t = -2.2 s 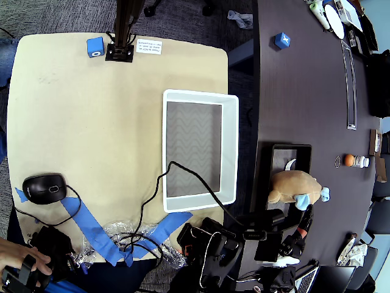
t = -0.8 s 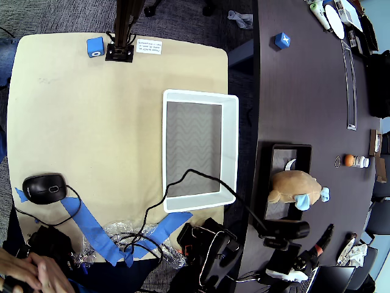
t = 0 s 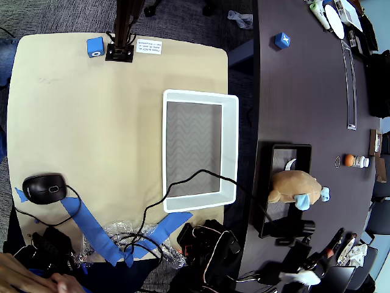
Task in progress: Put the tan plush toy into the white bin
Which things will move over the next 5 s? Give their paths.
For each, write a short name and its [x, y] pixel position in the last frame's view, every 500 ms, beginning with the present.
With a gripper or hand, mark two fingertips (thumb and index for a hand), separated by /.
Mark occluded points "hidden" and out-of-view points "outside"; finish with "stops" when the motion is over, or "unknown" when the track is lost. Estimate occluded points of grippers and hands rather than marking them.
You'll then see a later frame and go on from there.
black robot gripper: [342, 228]/[307, 231] [346, 222]/[313, 223] [336, 206]/[307, 212] [335, 202]/[305, 209] [339, 194]/[301, 206] [334, 184]/[298, 201] [332, 178]/[297, 197] [323, 170]/[291, 192] [309, 180]/[290, 192] [300, 188]/[290, 194] [296, 190]/[289, 195]
hand on the left: [34, 292]/[58, 291] [52, 292]/[77, 290] [55, 292]/[85, 291] [55, 287]/[87, 277] [64, 273]/[94, 260] [80, 255]/[108, 241] [88, 242]/[115, 227] [85, 229]/[113, 210] [83, 236]/[110, 224] [81, 240]/[107, 232] [80, 248]/[106, 242]
hand on the right: [60, 291]/[54, 276] [80, 291]/[73, 280] [90, 292]/[87, 277] [84, 286]/[91, 269] [85, 271]/[96, 260] [90, 255]/[105, 250] [100, 252]/[111, 242] [105, 259]/[108, 237] [102, 262]/[104, 239] [99, 263]/[100, 240] [101, 266]/[98, 241]

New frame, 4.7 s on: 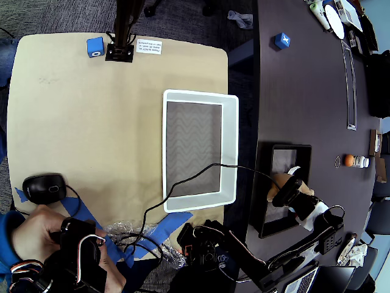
tan plush toy: [292, 191] [295, 192] [308, 192] [313, 188] [299, 171] [268, 173] [235, 182] [223, 180] [214, 175] [210, 172] [209, 168]
black robot gripper: [296, 189]/[289, 194] [299, 190]/[292, 195] [311, 190]/[304, 195] [318, 188]/[310, 193] [314, 181]/[299, 189] [284, 185]/[266, 198] [247, 190]/[230, 206] [233, 183]/[216, 198] [222, 174]/[209, 186] [217, 169]/[204, 180] [215, 163]/[203, 175]
hand on the left: [80, 241]/[105, 234] [76, 254]/[104, 247] [61, 270]/[89, 260] [39, 279]/[62, 263] [3, 272]/[15, 250] [1, 262]/[5, 247] [1, 259]/[4, 244] [1, 251]/[3, 236] [1, 244]/[2, 226] outside outside
hand on the right: [99, 264]/[99, 240] [99, 269]/[95, 243] [83, 274]/[85, 250] [58, 275]/[61, 247] [13, 275]/[10, 234] [6, 275]/[0, 240] [6, 272]/[1, 235] [2, 262]/[1, 223] [0, 251]/[0, 215] [0, 242]/[0, 207] [0, 235]/[0, 199]

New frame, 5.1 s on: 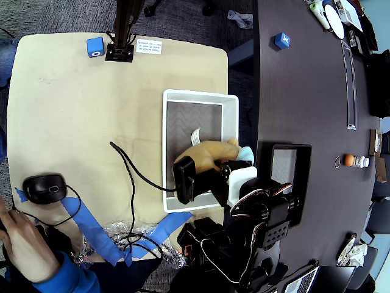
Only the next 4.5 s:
tan plush toy: [209, 167] [209, 159] [208, 156] stops
black robot gripper: [215, 162]/[203, 175] [215, 148]/[202, 172] [221, 126]/[202, 172] [288, 148]/[247, 185] [308, 173]/[265, 197] [317, 184]/[274, 201] [321, 189]/[278, 204] stops
hand on the left: outside outside outside [3, 259]/[17, 242] [6, 259]/[30, 253] [8, 262]/[36, 257] [9, 264]/[37, 259] stops
hand on the right: [0, 234]/[0, 198] [0, 234]/[0, 197] [0, 242]/[0, 203] [12, 266]/[15, 224] [25, 272]/[27, 233] [30, 274]/[32, 237] stops

